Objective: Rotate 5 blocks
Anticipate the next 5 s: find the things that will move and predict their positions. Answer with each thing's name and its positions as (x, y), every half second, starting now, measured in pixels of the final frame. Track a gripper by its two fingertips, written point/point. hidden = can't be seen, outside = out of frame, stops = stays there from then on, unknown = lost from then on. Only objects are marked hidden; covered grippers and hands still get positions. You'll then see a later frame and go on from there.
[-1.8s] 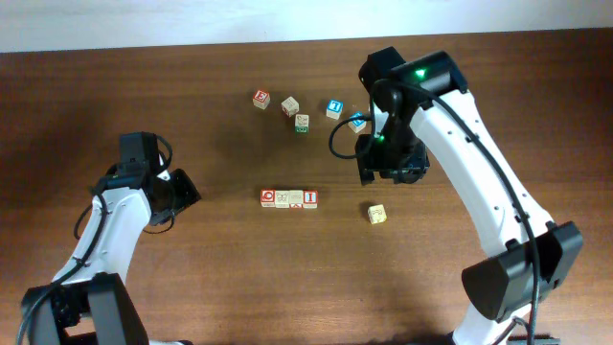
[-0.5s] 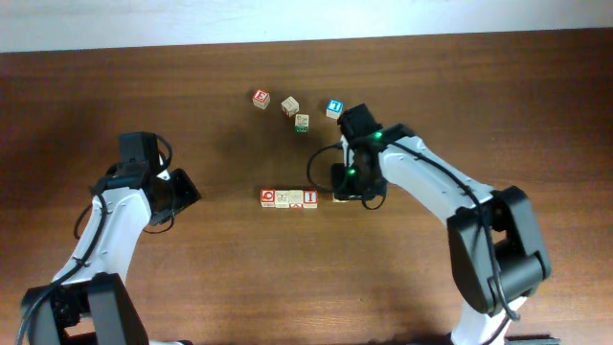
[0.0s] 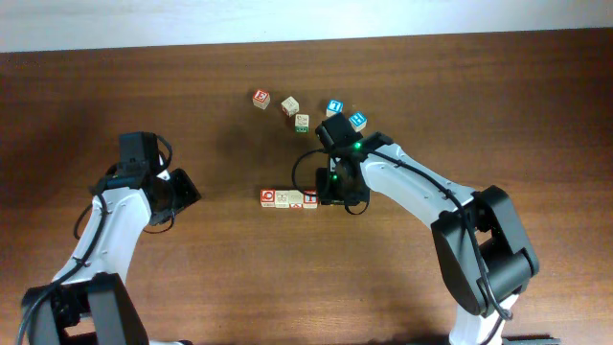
pale block with yellow side: hidden (326, 196) (326, 196) (326, 196) (320, 202) (318, 204) (317, 205) (314, 205) (313, 203) stops
robot's left gripper: (176, 205)/(194, 193) (176, 205)/(194, 193) (176, 205)/(194, 193) (176, 205)/(194, 193) (176, 205)/(194, 193) (186, 204)/(203, 195) (186, 204)/(203, 195) (227, 204)/(229, 204) (250, 198)/(250, 198) (250, 205)/(250, 205) (234, 200)/(234, 200)
robot's right gripper: (323, 199)/(335, 199) (328, 186)/(340, 187) (331, 184)/(339, 185) (333, 185)/(339, 186) (327, 192)/(336, 193) (335, 203)/(344, 205) (324, 205)/(333, 207) (323, 205)/(332, 207) (324, 205)/(331, 206) (322, 198)/(330, 199) (342, 188)/(342, 188)

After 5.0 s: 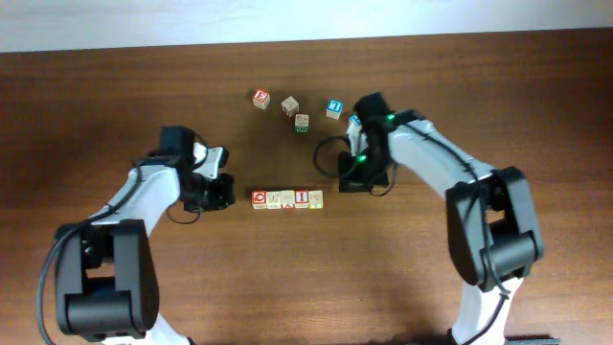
pale block with red side: (287, 199) (287, 199) (287, 199) (287, 199) (287, 199) (285, 199) (282, 197) (279, 196) (275, 196) (279, 197) (283, 199)
red I block: (302, 198) (302, 198) (302, 198) (302, 198) (302, 198) (300, 198) (296, 197) (292, 195) (289, 195) (293, 196) (297, 199)
pale block with yellow side: (316, 199) (316, 199) (316, 199) (316, 199) (316, 199) (314, 199) (310, 197) (307, 194) (303, 194) (307, 196) (311, 199)
robot's left gripper: (234, 200)/(234, 200) (245, 196)/(245, 196) (251, 197)/(251, 197) (251, 198)/(251, 198) stops
robot's right gripper: (342, 188)/(342, 188) (334, 189)/(335, 189) (334, 189)/(334, 189) (329, 195)/(329, 195) (326, 199)/(326, 199) (323, 199)/(323, 199) (318, 196)/(318, 196) (315, 194)/(316, 194) (311, 192)/(311, 192) (314, 198)/(314, 198) (323, 198)/(323, 199)

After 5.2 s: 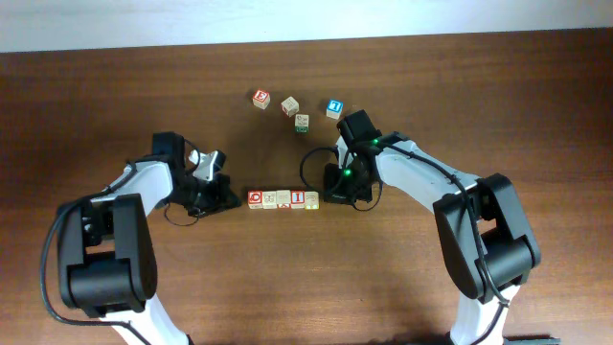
red Q block: (255, 199) (255, 199) (256, 199) (257, 199) (256, 198) (254, 195) (249, 194) (240, 193) stops
pale picture block: (269, 199) (269, 199) (270, 199) (272, 199) (271, 198) (268, 195) (262, 193) (250, 191) stops
pale block with red side: (284, 199) (284, 199) (284, 199) (285, 199) (284, 197) (283, 195) (275, 191) (261, 188) stops
red I block: (298, 199) (298, 199) (299, 200) (300, 200) (298, 197) (296, 194) (288, 190) (271, 185) (269, 184) (270, 185) (275, 186)
pale block with yellow side: (311, 200) (311, 200) (313, 201) (314, 201) (312, 198) (310, 194) (302, 188) (286, 182) (284, 182) (284, 183) (290, 184)
robot's right gripper: (326, 199)/(326, 199) (322, 200)/(322, 200) (322, 200)/(322, 200) (323, 202)/(323, 202) (320, 197)/(320, 197) (319, 196)/(319, 196) (310, 188)/(310, 188) (294, 182)/(294, 182) (289, 182)/(290, 182) (292, 183)/(292, 183) (296, 184)/(296, 184)

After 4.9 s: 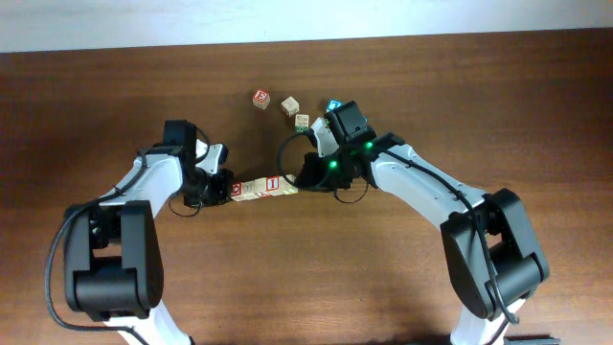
red Q block: (237, 192) (242, 187) (256, 189) (267, 192) (268, 191) (267, 188) (267, 188) (265, 190) (262, 193) stops
pale picture block: (248, 190) (255, 186) (269, 188) (281, 189) (282, 181) (281, 172) (281, 172) (281, 183) (281, 188) stops
pale block with red side: (261, 187) (268, 185) (283, 187) (294, 186) (292, 170) (286, 150) hidden (287, 149) (290, 151) (296, 162) (306, 187)
red I block: (273, 186) (282, 184) (298, 187) (308, 184) (300, 156) (285, 121) hidden hidden hidden (285, 121) (285, 121)
pale block with yellow side: (288, 184) (296, 183) (312, 187) (322, 183) hidden hidden hidden hidden hidden hidden hidden
robot's left gripper: (234, 198)/(234, 198) (243, 192)/(243, 192) (251, 194)/(251, 194) (257, 199)/(266, 198) (265, 206)/(269, 205) (213, 144)/(233, 139) (197, 144)/(217, 137) (202, 144)/(227, 136) (201, 144)/(229, 135) (163, 136)/(202, 120) (163, 137)/(202, 121)
robot's right gripper: (295, 184)/(295, 184) (303, 184)/(303, 184) (316, 188)/(316, 188) (332, 183)/(340, 183) (303, 201)/(311, 201) (287, 161)/(309, 155) (279, 158)/(287, 155) (283, 171)/(289, 171) (269, 143)/(293, 137) (293, 154)/(301, 152) (293, 145)/(322, 140)

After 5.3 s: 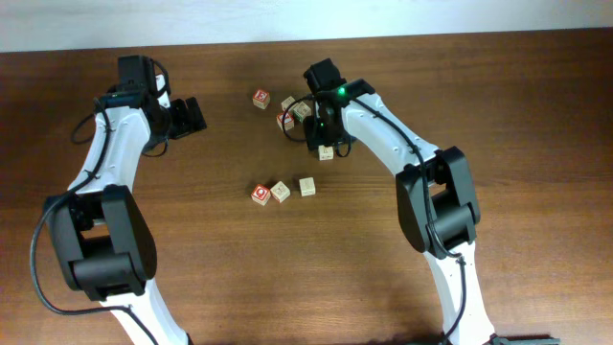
red Q block: (261, 195) (261, 195) (261, 195) (261, 195) (261, 195) (261, 195) (261, 195) (264, 196) (266, 197) (269, 197) (274, 196)
pale block with yellow side: (326, 151) (330, 175) (330, 179) (330, 179) (328, 181) (324, 184) (322, 186) hidden hidden hidden hidden
blue H block: hidden hidden (360, 123) (352, 158) (345, 171) (340, 177) (336, 180) hidden hidden hidden hidden
robot's left gripper: (163, 136)/(202, 121) (163, 136)/(202, 120) (163, 136)/(202, 121) (163, 136)/(202, 120) (163, 136)/(202, 120) (169, 135)/(199, 124) (168, 132)/(186, 127) (232, 172)/(235, 172) (248, 192)/(248, 192) (264, 190)/(264, 190) (251, 207)/(251, 207)
robot's right gripper: (311, 142)/(333, 137) (313, 167)/(342, 164) (343, 116)/(368, 105) (351, 155)/(363, 155) (333, 183)/(351, 182) (317, 182)/(342, 181) (334, 122)/(386, 113) (325, 194)/(342, 193) (316, 198)/(328, 197) (307, 192)/(319, 191) (323, 185)/(335, 185)

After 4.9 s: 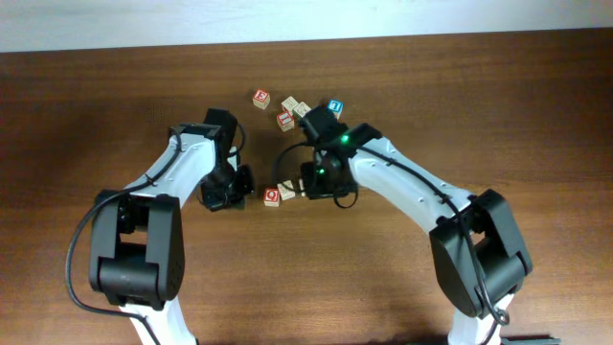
red Q block: (272, 197) (283, 192) stops
robot's left gripper: (244, 205)/(244, 205) (275, 196)/(275, 196) (266, 176)/(267, 176) (211, 158)/(213, 156) stops
robot's right gripper: (309, 192)/(322, 191) (359, 175)/(372, 176) (332, 161)/(349, 160) (291, 170)/(300, 168) (298, 165)/(310, 162) (336, 163)/(342, 162) (333, 170)/(338, 169) (328, 179)/(351, 178) (329, 208)/(337, 207) (326, 202)/(334, 201) (324, 168)/(334, 167)

